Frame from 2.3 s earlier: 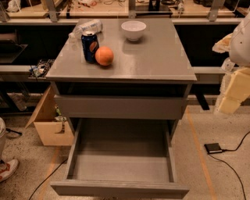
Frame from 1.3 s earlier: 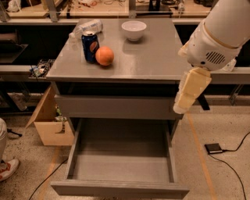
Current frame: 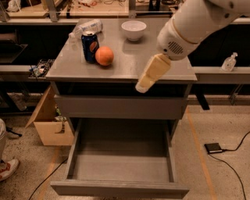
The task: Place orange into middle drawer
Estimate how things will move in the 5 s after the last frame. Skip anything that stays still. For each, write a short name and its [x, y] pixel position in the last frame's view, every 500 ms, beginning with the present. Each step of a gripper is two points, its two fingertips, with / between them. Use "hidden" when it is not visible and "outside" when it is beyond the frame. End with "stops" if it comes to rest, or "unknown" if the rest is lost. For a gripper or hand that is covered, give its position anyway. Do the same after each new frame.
orange: [104, 56] [104, 56] [104, 56] [104, 56] [104, 56] [104, 56] [104, 56] [104, 56] [102, 57] [101, 58] [99, 59]
robot gripper: [140, 90]/[141, 83] [125, 77]/[126, 71] [112, 66]/[114, 61] [110, 63]/[112, 57] [105, 64]/[108, 57] [97, 64]/[100, 56] [91, 62]/[96, 53] [88, 61]/[94, 52] [88, 61]/[94, 53] [88, 62]/[94, 55] [88, 62]/[95, 56]

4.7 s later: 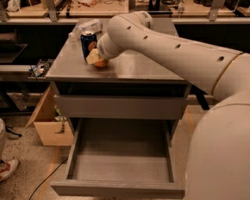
orange: [100, 58] [101, 59] [111, 63] [122, 70] [130, 81] [130, 98] [130, 121] [131, 125] [135, 132] [138, 141] [142, 150]
robot gripper: [87, 62]/[94, 55] [90, 62]/[96, 56] [100, 67]/[106, 60] [111, 75]/[116, 68] [118, 86]/[123, 79] [118, 103]/[123, 95] [118, 126]/[123, 118] [120, 129]/[125, 121] [124, 136]/[128, 129] [129, 144]/[133, 138] [134, 153]/[137, 147]

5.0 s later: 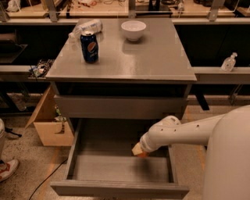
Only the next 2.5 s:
orange: [142, 150] [140, 154] [139, 157] [137, 159] [135, 158] [134, 161]
robot gripper: [134, 153]/[137, 147] [132, 156]/[135, 150] [130, 159]/[134, 153] [129, 161]/[132, 155] [127, 160]/[130, 154] [124, 160]/[129, 153]

